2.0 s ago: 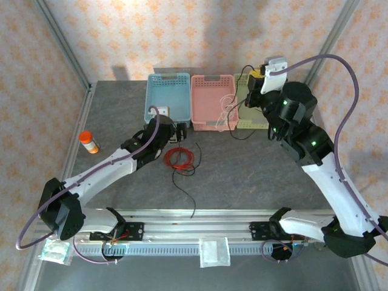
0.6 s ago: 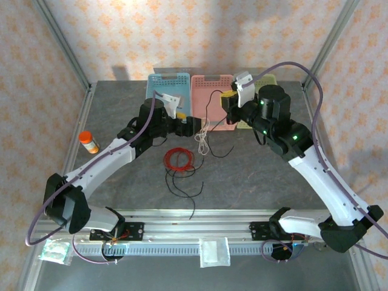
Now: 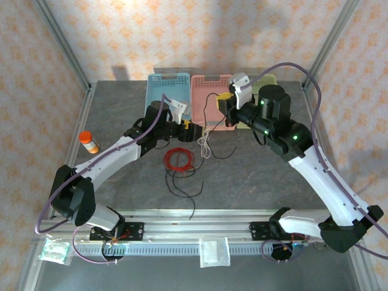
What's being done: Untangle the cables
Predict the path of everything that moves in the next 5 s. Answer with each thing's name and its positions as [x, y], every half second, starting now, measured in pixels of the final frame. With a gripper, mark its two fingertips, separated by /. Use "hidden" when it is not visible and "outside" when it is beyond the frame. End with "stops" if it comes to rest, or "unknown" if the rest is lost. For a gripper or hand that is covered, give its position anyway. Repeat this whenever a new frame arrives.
black cable: [218, 124] [218, 124] [222, 118] [237, 105] [246, 95] [254, 86] [258, 85] [254, 95] [254, 102] stops
white cable: [204, 142] [205, 140] [202, 135] [194, 135] [198, 134] [204, 136] [209, 139] [207, 138] [205, 136] [203, 135] [206, 137]
white cable: [204, 141] [205, 139] [202, 133] [195, 133] [198, 133] [205, 135] [210, 138] [208, 137] [206, 135] [204, 134] [207, 135]
robot's left gripper: [193, 125]/[204, 129] [198, 127]/[201, 129] [193, 123]/[194, 123] [183, 126]/[183, 126] [181, 127]/[181, 127] [197, 127]/[197, 127] [202, 130]/[202, 130] [198, 128]/[198, 128] [198, 128]/[198, 128] [193, 125]/[194, 125] [199, 125]/[199, 125]
robot's right gripper: [218, 98]/[218, 98] [217, 99]/[217, 99] [227, 91]/[227, 91] [249, 83]/[249, 83] [251, 75]/[251, 75] [273, 54]/[273, 54] [281, 43]/[281, 43] [261, 61]/[271, 65] [260, 69]/[270, 72] [227, 103]/[234, 101] [209, 114]/[213, 112]

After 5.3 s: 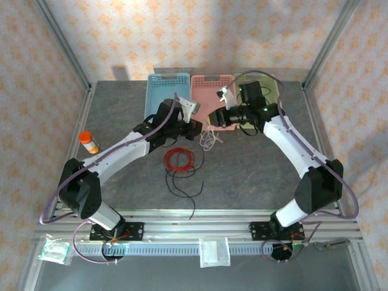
white cable: [209, 139] [207, 138] [206, 136] [208, 129] [209, 118] [210, 117] [210, 117] [210, 118] [208, 119] [205, 118] [201, 118]
white cable: [209, 137] [208, 136] [207, 135] [209, 126] [210, 115] [211, 114] [211, 114] [212, 114] [211, 116] [204, 123] [197, 129]
robot's left gripper: [202, 126]/[202, 126] [204, 128]/[204, 128] [198, 124]/[204, 127] [193, 130]/[199, 131] [180, 130]/[188, 131] [194, 123]/[202, 127] [198, 124]/[203, 126] [199, 122]/[199, 122] [197, 122]/[197, 122] [197, 120]/[197, 120] [200, 109]/[200, 109]
robot's right gripper: [208, 119]/[211, 117] [207, 121]/[210, 120] [209, 118]/[209, 118] [209, 112]/[209, 112] [217, 100]/[217, 100] [215, 100]/[215, 100] [213, 103]/[213, 103] [221, 101]/[221, 101] [234, 100]/[234, 100] [237, 95]/[237, 95] [239, 114]/[248, 115]

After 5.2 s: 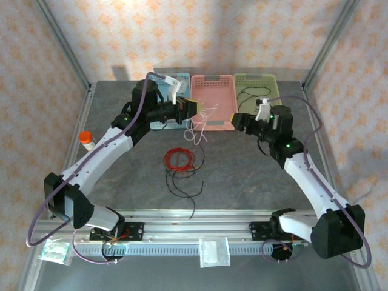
white cable: [200, 118] [205, 116] [210, 114] [212, 103] [208, 84] [196, 58] [220, 53] [220, 71] [218, 86] [216, 100] [215, 106]
white cable: [194, 132] [200, 131] [206, 130] [213, 131] [220, 136] [223, 144] [230, 143] [235, 141] [239, 138] [244, 135] [240, 122]
robot's left gripper: [201, 105]/[201, 105] [206, 107]/[206, 107] [210, 106]/[210, 106] [207, 94]/[207, 94] [199, 73]/[199, 73] [187, 39]/[187, 39] [203, 39]/[203, 39] [215, 57]/[215, 57] [213, 77]/[214, 77] [206, 88]/[217, 87] [196, 86]/[211, 87]
robot's right gripper: [233, 116]/[241, 116] [213, 121]/[220, 120] [212, 121]/[214, 122] [222, 132]/[223, 133] [228, 141]/[228, 141] [231, 147]/[231, 147] [236, 139]/[236, 139] [241, 136]/[241, 136] [245, 133]/[245, 133] [250, 127]/[250, 127] [255, 115]/[255, 115]

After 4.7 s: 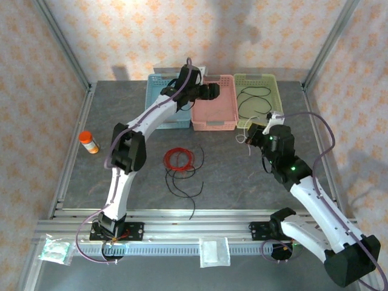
white cable: [246, 133] [236, 114] [226, 94] [219, 80] [215, 93] [216, 102] stops
robot's left gripper: [203, 89]/[217, 89] [191, 91]/[205, 92] [166, 123]/[181, 122] [156, 125]/[174, 123] [155, 136]/[172, 132] [156, 136]/[172, 132] [159, 138]/[173, 134] [157, 147]/[169, 144] [158, 163]/[173, 159] stops
robot's right gripper: [253, 124]/[253, 124] [252, 112]/[252, 112] [237, 93]/[237, 93] [226, 71]/[226, 71] [221, 84]/[222, 84] [218, 87]/[226, 89] [219, 97]/[234, 98] [213, 118]/[225, 118] [201, 146]/[211, 145] [199, 153]/[209, 151] [201, 152]/[205, 151]

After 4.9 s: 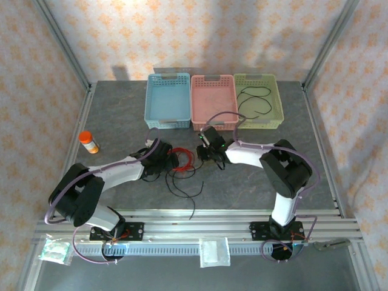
black cable: [186, 176] [190, 177] [209, 169] [222, 164] [228, 164] [230, 163] [230, 163] [233, 151] [237, 136] [246, 127] [256, 118]
black cable: [184, 183] [186, 183] [204, 176] [216, 170] [222, 169] [224, 168] [225, 167] [230, 164] [235, 161] stops
coiled red cable: [179, 159] [182, 159] [196, 154] [205, 151] [209, 150] [211, 150] [211, 150] [212, 147] [214, 144] stops
robot's left gripper: [159, 164]/[174, 160] [167, 163]/[182, 160] [176, 161]/[190, 159] [185, 151]/[198, 150] [192, 146]/[199, 146] [197, 140]/[206, 142] [213, 147]/[220, 149] [215, 157]/[223, 161] [213, 156]/[220, 158] stops
robot's right gripper: [201, 152]/[205, 151] [212, 148]/[212, 148] [234, 137]/[234, 137] [255, 142]/[255, 142] [249, 136]/[259, 137] [247, 143]/[258, 146] [253, 139]/[253, 139] [250, 128]/[250, 128] [249, 109]/[249, 109] [259, 85]/[259, 85] [283, 67]/[283, 67]

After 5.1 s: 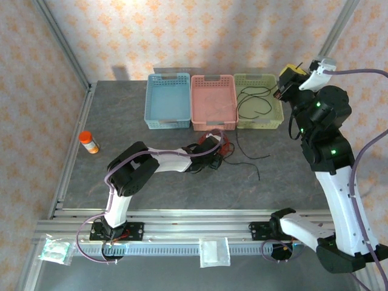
black cable: [258, 116] [261, 104] [264, 92] [262, 86] [255, 99] [255, 102] stops
robot's left gripper: [212, 156]/[219, 158] [208, 131]/[219, 135] [187, 114]/[200, 114] [197, 117]/[210, 117] [207, 128]/[220, 130] [204, 131]/[217, 133] [194, 138]/[206, 138] [188, 141]/[199, 139] [208, 137]/[219, 139] [206, 137]/[217, 139] [205, 138]/[216, 140]
robot's right gripper: [288, 66]/[288, 66] [284, 62]/[284, 62] [294, 42]/[294, 42] [284, 47]/[284, 47] [270, 76]/[270, 76] [261, 85]/[271, 90] [266, 80]/[280, 86] [252, 120]/[260, 123] [264, 97]/[267, 99] [261, 87]/[264, 88] [265, 96]/[268, 97]

